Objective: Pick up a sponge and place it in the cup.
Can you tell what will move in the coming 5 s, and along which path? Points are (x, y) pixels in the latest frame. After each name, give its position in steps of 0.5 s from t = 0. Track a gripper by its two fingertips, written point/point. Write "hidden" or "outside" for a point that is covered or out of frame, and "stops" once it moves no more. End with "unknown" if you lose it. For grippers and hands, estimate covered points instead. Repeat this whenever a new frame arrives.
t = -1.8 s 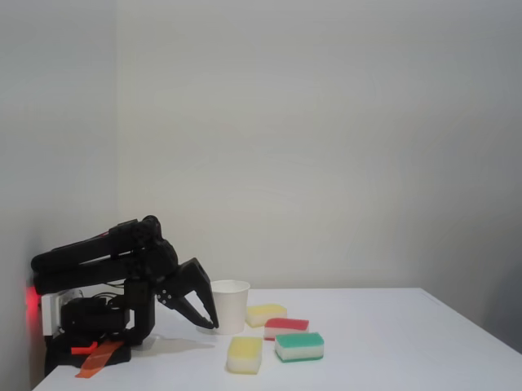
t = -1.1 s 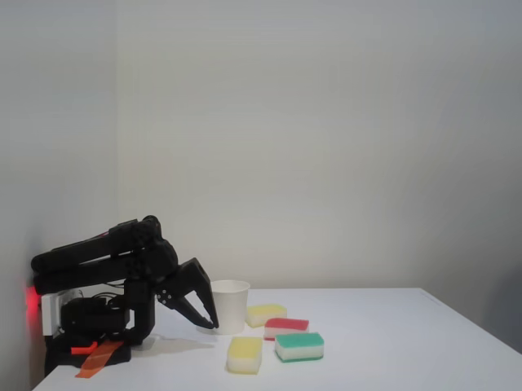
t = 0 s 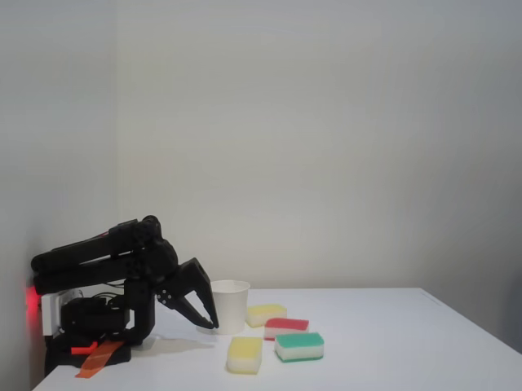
yellow and white sponge: (245, 355) (245, 355) (245, 355) (245, 355) (245, 355) (245, 355) (245, 355) (245, 355) (245, 355) (249, 356) (259, 346)
black robot gripper: (213, 327)/(218, 327) (213, 327)/(218, 327) (213, 327)/(218, 327) (205, 317)/(209, 316) (200, 300)/(208, 299) (199, 301)/(230, 303) (195, 318)/(251, 324) (209, 332)/(267, 337) (213, 345)/(271, 350) (223, 355)/(268, 360) (247, 344)/(267, 344)

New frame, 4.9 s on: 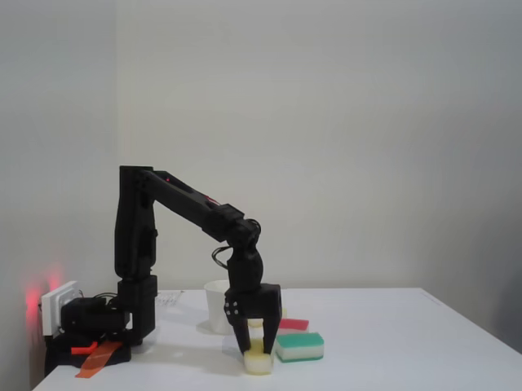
yellow and white sponge: (259, 357) (260, 302) (252, 273) (239, 267) (238, 267) (233, 269) (227, 271) (219, 277) (221, 281) (227, 291) (228, 298)
black robot gripper: (247, 355)/(267, 356) (247, 298)/(267, 298) (240, 269)/(259, 269) (228, 264)/(246, 262) (229, 266)/(245, 263) (224, 268)/(241, 264) (217, 272)/(234, 267) (206, 277)/(233, 273) (204, 280)/(237, 276) (208, 270)/(238, 266) (209, 272)/(229, 270)

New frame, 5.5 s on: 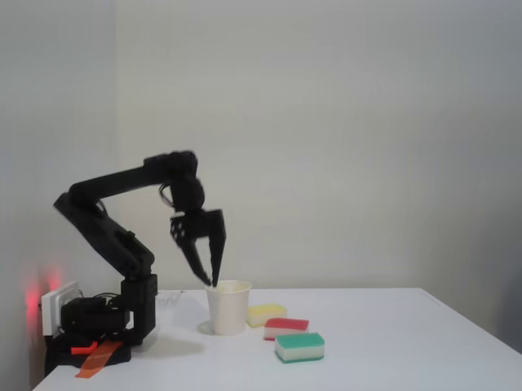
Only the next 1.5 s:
black robot gripper: (210, 285)/(214, 287) (206, 314)/(212, 314) (207, 324)/(212, 324) (207, 323)/(212, 323)

